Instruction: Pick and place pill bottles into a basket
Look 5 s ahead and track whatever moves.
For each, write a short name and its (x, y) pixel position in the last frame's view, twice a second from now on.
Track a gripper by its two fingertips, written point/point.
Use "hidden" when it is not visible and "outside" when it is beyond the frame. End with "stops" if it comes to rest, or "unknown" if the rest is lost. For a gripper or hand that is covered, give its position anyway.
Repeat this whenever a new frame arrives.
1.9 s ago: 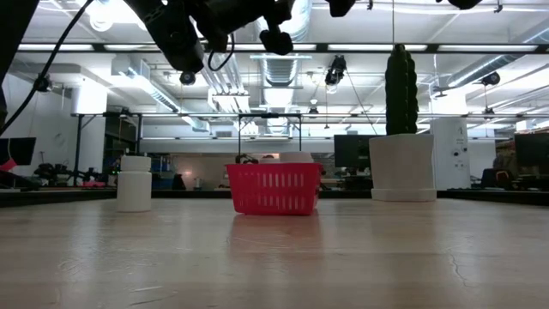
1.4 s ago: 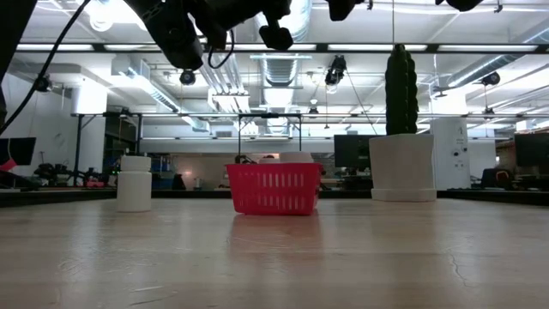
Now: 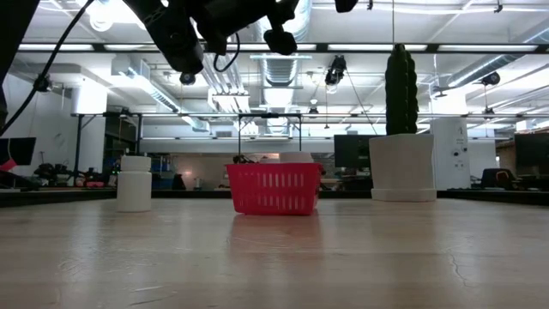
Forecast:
slim white pill bottle: hidden hidden hidden hidden hidden hidden hidden hidden (308, 5) (292, 32) (277, 67)
robot's right gripper: outside outside outside outside outside outside outside outside outside (303, 11)/(297, 18) (287, 46)/(280, 54)

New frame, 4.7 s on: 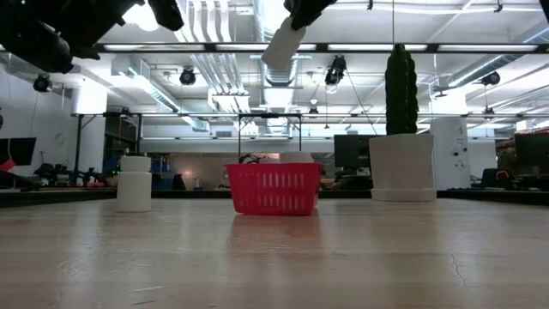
slim white pill bottle: (286, 42) (272, 84) (271, 106) (270, 129) (272, 145) (275, 158) (278, 172) (278, 172) (279, 173) (280, 181) (280, 183)
robot's right gripper: (296, 27)/(290, 34) (283, 66)/(276, 72) (280, 89)/(273, 94) (281, 112)/(273, 116) (277, 128)/(270, 131) (280, 133)/(274, 135) (281, 169)/(274, 170) (282, 152)/(276, 153) stops

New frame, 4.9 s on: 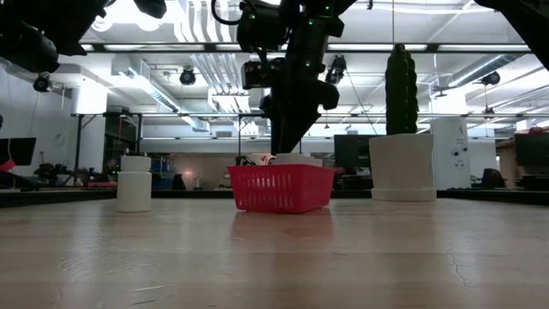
wide white pill bottle: (135, 184) (135, 184) (135, 184) (135, 184) (135, 184) (135, 184) (136, 183) (143, 191) (156, 197) (174, 197) (179, 197)
robot's left gripper: outside outside outside outside (196, 28)/(179, 3) (175, 86)/(163, 70) (146, 144)/(133, 135) (143, 160)/(131, 154) (153, 140)/(123, 136) (186, 162)/(155, 165) (192, 194)/(161, 199)
robot's right gripper: (282, 154)/(275, 153) (275, 150)/(265, 149) (250, 140)/(241, 138) (246, 135)/(238, 135) (243, 74)/(240, 77) (300, 17)/(300, 17) (323, 24)/(323, 24) (318, 33)/(318, 33) stops

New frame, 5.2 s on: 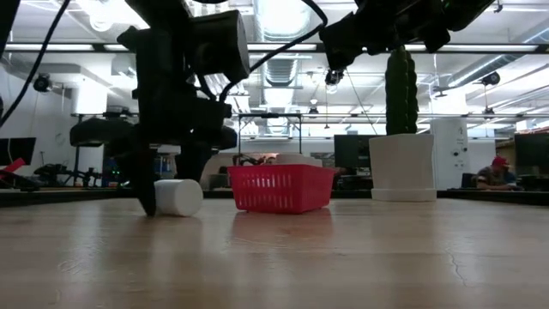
wide white pill bottle: (177, 197) (195, 169) (226, 130) (262, 104) (277, 102) (271, 118) (267, 134) (267, 142) (266, 151) stops
robot's left gripper: (189, 205)/(157, 211) (209, 178)/(191, 181) (241, 130)/(233, 127) (264, 118)/(268, 111) (287, 104)/(296, 90) (272, 129)/(283, 118) (269, 147)/(280, 137) (268, 155)/(280, 146) stops
robot's right gripper: (320, 34)/(320, 34) (320, 34)/(320, 34) (321, 35)/(321, 35) (342, 24)/(342, 24) (356, 26)/(356, 26) stops

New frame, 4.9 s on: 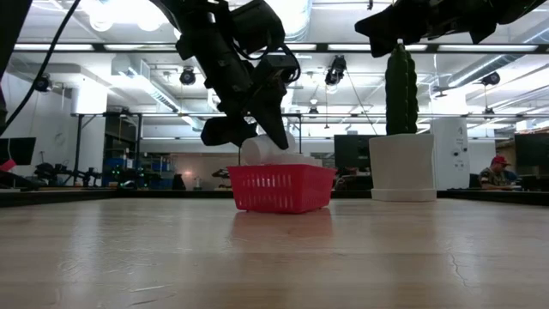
wide white pill bottle: (269, 149) (272, 156) (268, 165) stops
robot's left gripper: (269, 159)/(283, 147) (271, 159)/(290, 141) (251, 157)/(271, 143) (260, 106)/(270, 92) (275, 51)/(275, 30) outside outside outside outside outside (138, 77)/(123, 72)
robot's right gripper: (355, 27)/(355, 27) (355, 27)/(355, 27) (355, 27)/(355, 27) (355, 24)/(355, 24) outside outside outside outside outside outside (433, 62)/(433, 62)

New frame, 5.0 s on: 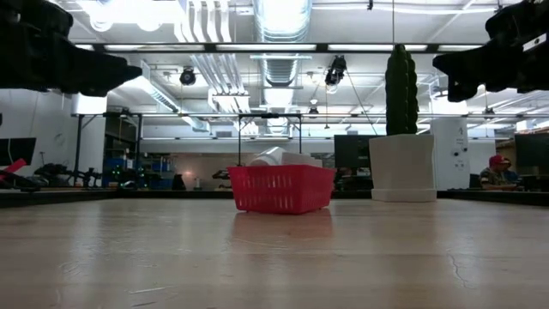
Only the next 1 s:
robot's left gripper: (138, 77)/(123, 72) (135, 86)/(133, 86) (129, 83)/(129, 83)

